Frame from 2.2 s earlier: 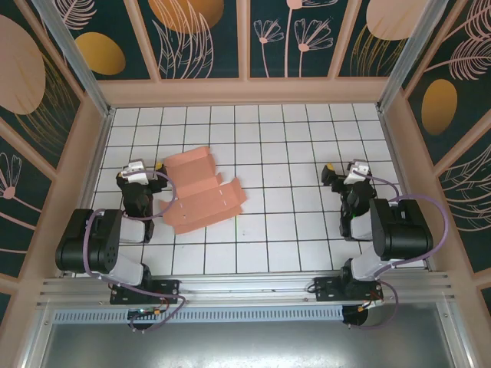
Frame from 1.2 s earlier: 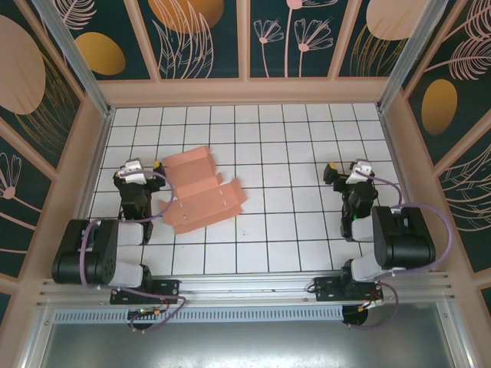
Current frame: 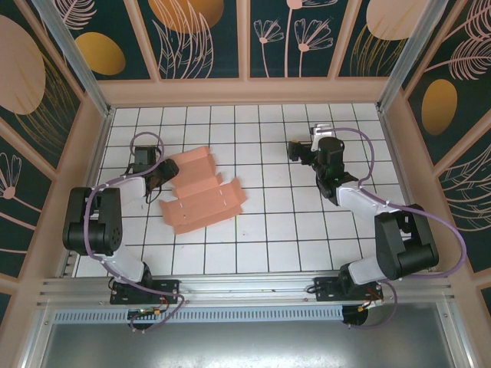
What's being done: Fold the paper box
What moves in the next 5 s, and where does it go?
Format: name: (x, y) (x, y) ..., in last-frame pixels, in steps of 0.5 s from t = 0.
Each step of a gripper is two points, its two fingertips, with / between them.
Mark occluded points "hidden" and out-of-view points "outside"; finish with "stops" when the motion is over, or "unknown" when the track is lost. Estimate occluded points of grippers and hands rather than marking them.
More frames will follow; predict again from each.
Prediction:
salmon-pink cardboard box: (199, 192) (213, 186) (231, 177) (239, 176) (239, 177) (239, 177) (240, 177) (239, 179) (238, 181) (240, 180) (241, 179)
robot's left gripper: (163, 174)/(173, 168) (176, 172)/(176, 172) (192, 166)/(192, 166) (183, 166)/(196, 147) (211, 150)/(225, 143) (210, 169)/(220, 162) (203, 175)/(218, 161) (211, 163)/(227, 159) (210, 184)/(224, 177) (211, 183)/(224, 173) (211, 183)/(224, 173)
robot's right gripper: (295, 142)/(321, 140) (296, 141)/(322, 141) (295, 139)/(318, 148) (293, 158)/(310, 171) (279, 177)/(295, 189) (265, 183)/(275, 194) (271, 180)/(271, 180) (269, 173)/(269, 173) (272, 166)/(287, 170) (275, 169)/(287, 175) (270, 176)/(277, 179)

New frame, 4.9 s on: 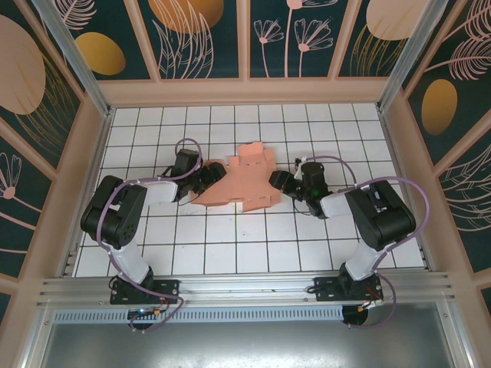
salmon-pink cardboard box: (241, 179) (243, 179) (245, 178) (251, 179) (254, 182) (254, 184) (254, 184) (254, 185) (253, 185) (250, 189) (249, 192)
robot's left gripper: (211, 183)/(224, 173) (211, 182)/(224, 173) (206, 177)/(225, 167) (212, 154)/(231, 148) (233, 154)/(247, 152) (246, 167)/(259, 166) (249, 172)/(262, 171) (250, 176)/(264, 176) (247, 165)/(265, 166) (259, 125)/(281, 126) (256, 143)/(273, 143)
robot's right gripper: (271, 177)/(280, 182) (273, 177)/(273, 177) (279, 174)/(279, 174) (288, 170)/(288, 170) (288, 172)/(288, 172) (287, 172)/(287, 172) (287, 173)/(287, 173) (287, 173)/(287, 173) (286, 173)/(286, 173) (278, 175)/(278, 175) (279, 173)/(279, 173)

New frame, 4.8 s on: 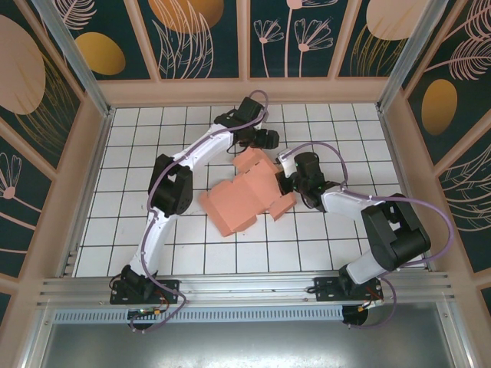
robot's left gripper: (255, 142)/(274, 143) (257, 147)/(274, 148) (261, 149)/(274, 149) (254, 152)/(273, 151) (253, 149)/(272, 148) (253, 151)/(275, 150) (262, 149)/(279, 147) (262, 155)/(278, 153) (268, 158)/(280, 154) (260, 158)/(274, 153) (232, 156)/(250, 152)
robot's right gripper: (279, 173)/(279, 173) (279, 173)/(279, 173) (279, 172)/(279, 172) (279, 173)/(279, 173) (280, 172)/(280, 172) (281, 172)/(281, 172) (281, 172)/(281, 172) (280, 173)/(280, 173) (280, 172)/(280, 172) (280, 174)/(283, 172) (283, 174)/(295, 172)

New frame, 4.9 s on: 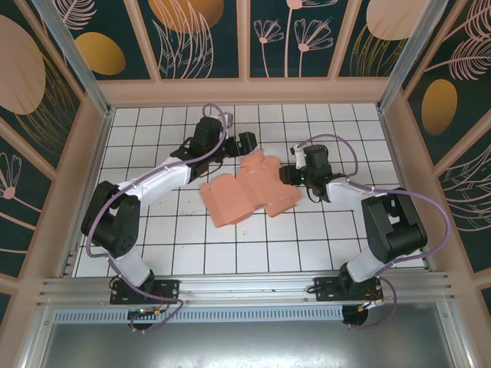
salmon-pink cardboard box: (250, 189) (250, 189) (250, 187) (250, 183) (250, 182) (253, 181) (257, 180) (253, 181) (248, 179) (247, 175) (243, 170)
robot's left gripper: (236, 143)/(254, 140) (227, 169)/(246, 165) (224, 164)/(244, 160) (224, 163)/(243, 160) (220, 162)/(242, 158) (206, 156)/(227, 147) (200, 153)/(220, 143) (196, 156)/(214, 147) (206, 188)/(221, 182) (219, 182)/(223, 180) (223, 171)/(223, 171)
robot's right gripper: (282, 171)/(295, 168) (284, 181)/(292, 180) (284, 182)/(286, 182) (284, 182)/(284, 182) (286, 174)/(286, 174) (288, 166)/(288, 166) (282, 160)/(282, 160) (269, 161)/(269, 161) (266, 159)/(266, 159) (264, 156)/(264, 156) (270, 155)/(270, 155)

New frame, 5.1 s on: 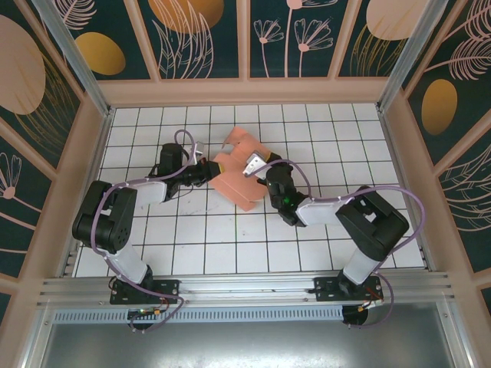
salmon-pink cardboard box: (242, 169) (243, 166) (243, 165) (241, 164) (247, 170) (255, 178) (260, 178) (260, 176) (259, 179) (259, 182) (259, 183)
robot's left gripper: (223, 170)/(223, 170) (225, 167)/(225, 167) (226, 167)/(226, 166) (207, 159)/(224, 152) (198, 125)/(220, 128) (198, 143)/(218, 145) (200, 142)/(219, 145) (214, 144)/(225, 148) (226, 137)/(235, 144) (234, 146)/(240, 156) (231, 150)/(235, 161)

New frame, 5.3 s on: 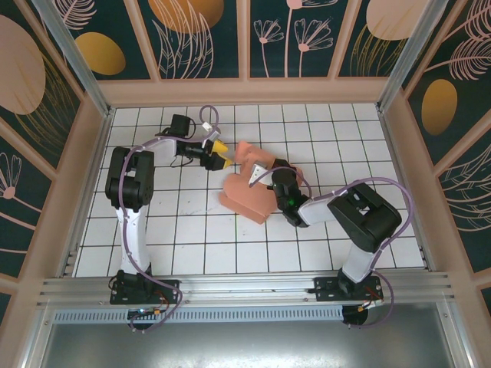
robot's left gripper: (227, 151)/(230, 162) (233, 149)/(234, 163) (239, 154)/(238, 167) (236, 162)/(238, 174) (236, 158)/(238, 168) (236, 160)/(239, 171) (237, 163)/(239, 173) (237, 161)/(240, 169) (239, 159)/(242, 164) (239, 160)/(243, 164) (241, 159)/(243, 160)

